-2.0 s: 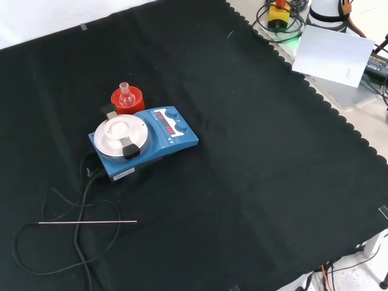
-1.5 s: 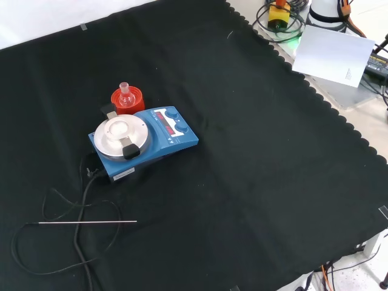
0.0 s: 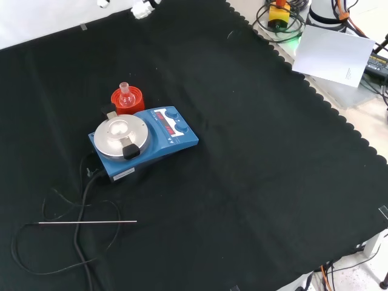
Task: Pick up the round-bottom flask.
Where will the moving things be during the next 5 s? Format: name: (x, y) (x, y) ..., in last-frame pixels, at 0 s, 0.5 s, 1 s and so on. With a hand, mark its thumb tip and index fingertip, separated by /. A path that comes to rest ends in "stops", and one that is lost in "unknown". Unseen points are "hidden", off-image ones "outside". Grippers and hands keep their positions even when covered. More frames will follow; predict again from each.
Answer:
five-fingered robot hand: (137, 14)/(103, 5) (129, 40)/(96, 33) (126, 64)/(95, 57) (129, 73)/(99, 67) (131, 79)/(102, 73) (132, 84)/(103, 77) (133, 87)/(104, 80) (135, 89)/(107, 82) (134, 91)/(109, 84) (133, 92)/(111, 86) (132, 92)/(112, 86)

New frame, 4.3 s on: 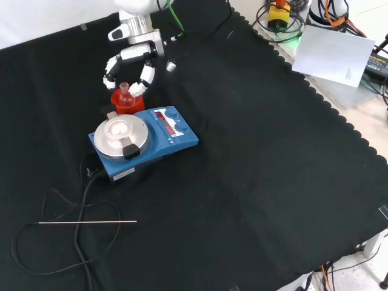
five-fingered robot hand: (133, 92)/(111, 86) (132, 92)/(111, 86) (132, 92)/(115, 87) (130, 91)/(115, 87) (128, 90)/(116, 86) (127, 91)/(120, 88) (130, 89)/(112, 83) (131, 88)/(111, 82) (132, 87)/(112, 82) (133, 86)/(112, 82) (133, 85)/(115, 82)

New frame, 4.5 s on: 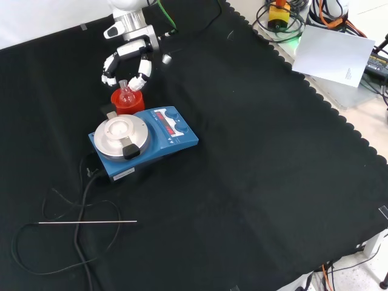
five-fingered robot hand: (133, 86)/(112, 82) (133, 85)/(115, 82) (133, 85)/(118, 82) (133, 83)/(121, 80) (130, 78)/(123, 77) (132, 77)/(122, 76) (139, 79)/(119, 77) (152, 81)/(126, 75) (153, 85)/(127, 79) (153, 90)/(127, 83) (150, 91)/(126, 84)

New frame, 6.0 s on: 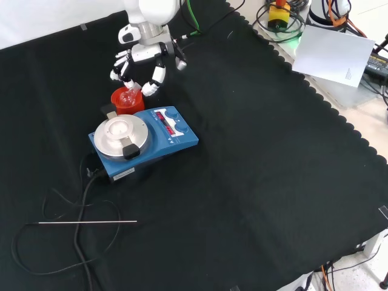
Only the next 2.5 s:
round-bottom glass flask: (129, 95) (128, 96) (128, 93) (128, 90) (128, 87) (127, 86)
five-fingered robot hand: (146, 92)/(130, 85) (144, 91)/(131, 86) (142, 87)/(130, 83) (141, 83)/(128, 79) (139, 81)/(126, 76) (138, 79)/(124, 75)

